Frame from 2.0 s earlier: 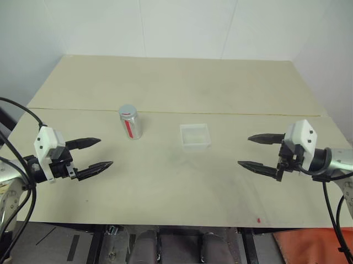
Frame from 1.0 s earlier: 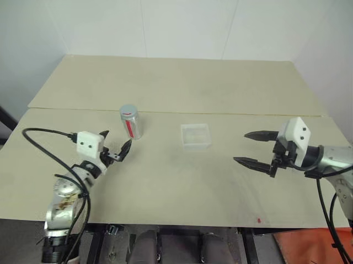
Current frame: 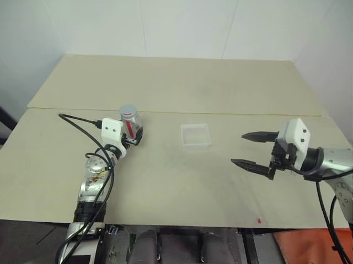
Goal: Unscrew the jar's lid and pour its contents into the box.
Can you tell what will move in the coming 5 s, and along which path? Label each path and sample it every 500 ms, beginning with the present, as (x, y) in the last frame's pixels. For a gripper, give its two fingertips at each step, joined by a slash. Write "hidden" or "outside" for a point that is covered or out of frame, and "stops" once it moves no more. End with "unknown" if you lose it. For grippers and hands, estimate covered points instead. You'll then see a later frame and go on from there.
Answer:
silver jar with red stripe: (131, 124) (133, 123) (147, 127) (168, 132) (174, 138) (178, 147) (175, 151) (166, 135) (174, 124) (172, 124) (172, 146)
grey lid with red mark: (127, 111) (130, 111) (146, 113) (167, 116) (175, 122) (179, 131) (176, 134) (165, 119) (174, 109) (172, 108) (173, 130)
left gripper: (121, 120)/(142, 127) (125, 118)/(146, 123) (145, 120)/(158, 128) (172, 123)/(179, 139) (181, 130)/(185, 148) (186, 138)/(188, 159) (183, 141)/(186, 164) (172, 125)/(177, 144) (175, 116)/(184, 131) (174, 116)/(183, 131) (179, 136)/(182, 157)
right gripper: (241, 136)/(231, 160) (240, 138)/(230, 161) (219, 127)/(207, 149) (185, 107)/(170, 127) (176, 110)/(165, 129) (173, 120)/(170, 142) (176, 122)/(176, 151) (193, 104)/(181, 125) (178, 96)/(159, 112) (172, 98)/(158, 112) (165, 119)/(160, 139)

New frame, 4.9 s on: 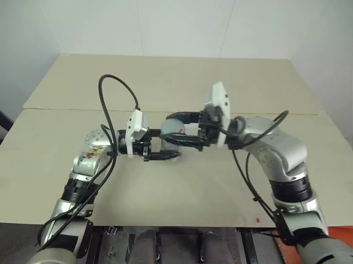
silver jar with red stripe: (172, 144) (172, 155) (165, 140) (169, 122) (170, 122) (169, 124) (171, 139) (169, 144) (165, 131) (167, 120) (170, 116)
grey lid with red mark: (173, 128) (174, 138) (164, 123) (168, 106) (170, 107) (169, 109) (171, 123) (169, 127) (165, 115) (167, 104) (169, 100)
left gripper: (179, 134)/(181, 154) (180, 144)/(182, 167) (172, 130)/(176, 149) (169, 113)/(180, 127) (171, 114)/(180, 128) (171, 115)/(180, 130) (177, 129)/(183, 148) (176, 133)/(181, 154) (170, 121)/(178, 139) (168, 111)/(178, 126) (169, 108)/(180, 122)
right gripper: (166, 117)/(159, 136) (162, 128)/(164, 150) (180, 114)/(173, 139) (181, 95)/(163, 112) (175, 94)/(156, 110) (170, 97)/(156, 110) (166, 110)/(160, 128) (166, 112)/(162, 137) (182, 101)/(172, 124) (182, 92)/(164, 110) (176, 87)/(155, 103)

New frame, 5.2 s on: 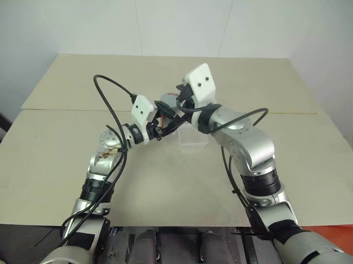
silver jar with red stripe: (170, 117) (169, 117) (167, 117) (165, 118) (166, 118) (165, 118) (162, 116) (165, 116) (171, 117) stops
grey lid with red mark: (170, 101) (169, 101) (167, 101) (165, 102) (166, 102) (164, 102) (161, 101) (165, 100) (171, 101) stops
right gripper: (176, 86)/(154, 101) (181, 91)/(160, 107) (182, 92)/(161, 108) (178, 89)/(158, 105) (172, 88)/(151, 103) (179, 92)/(158, 108) (195, 91)/(174, 105) (192, 92)/(172, 105) (175, 87)/(156, 103) (176, 86)/(155, 102) (179, 88)/(157, 104)

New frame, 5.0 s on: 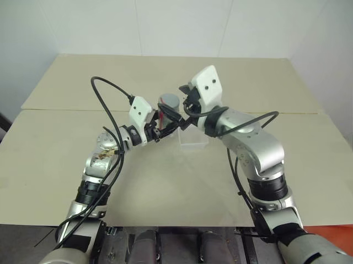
silver jar with red stripe: (168, 117) (166, 117) (164, 118) (165, 120) (165, 121) (165, 122) (162, 119) (159, 116) (172, 104) (189, 92) (185, 91)
grey lid with red mark: (169, 101) (165, 101) (164, 102) (164, 104) (165, 104) (165, 103) (202, 123) (238, 142) (241, 143) (245, 144) (245, 144)
left gripper: (168, 109)/(179, 123) (165, 109)/(176, 123) (164, 109)/(176, 124) (165, 112)/(176, 127) (165, 112)/(177, 127) (166, 112)/(178, 127) (164, 111)/(175, 125) (162, 109)/(173, 123) (174, 101)/(183, 101) (190, 98)/(201, 81) (186, 95)/(194, 79)
right gripper: (179, 88)/(157, 104) (180, 91)/(159, 108) (180, 94)/(160, 112) (174, 92)/(154, 110) (169, 94)/(152, 108) (165, 94)/(151, 106) (203, 116)/(190, 125) (242, 137)/(229, 144) (238, 131)/(223, 144) (238, 127)/(222, 147) (239, 125)/(224, 145)

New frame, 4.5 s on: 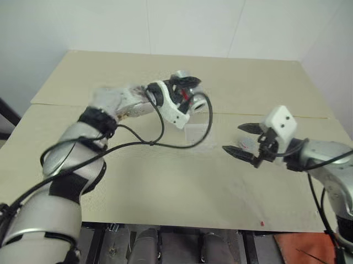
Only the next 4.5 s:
silver jar with red stripe: (189, 92) (185, 91) (180, 91) (151, 107) (154, 127) (153, 130) (150, 131) stops
left gripper: (190, 98)/(201, 81) (186, 95)/(194, 79) (181, 92)/(187, 77) (148, 103)/(162, 114) (151, 118)/(167, 128) (150, 122)/(166, 131) (142, 137)/(158, 150) (131, 137)/(142, 157) (122, 132)/(128, 159) (120, 130)/(124, 160)
right gripper: (238, 127)/(222, 147) (239, 125)/(224, 145) (240, 123)/(225, 142) (239, 123)/(226, 142) (242, 125)/(228, 144) (240, 127)/(227, 146) (239, 133)/(226, 152) (245, 137)/(233, 157) (251, 140)/(240, 160) (254, 141)/(243, 162)

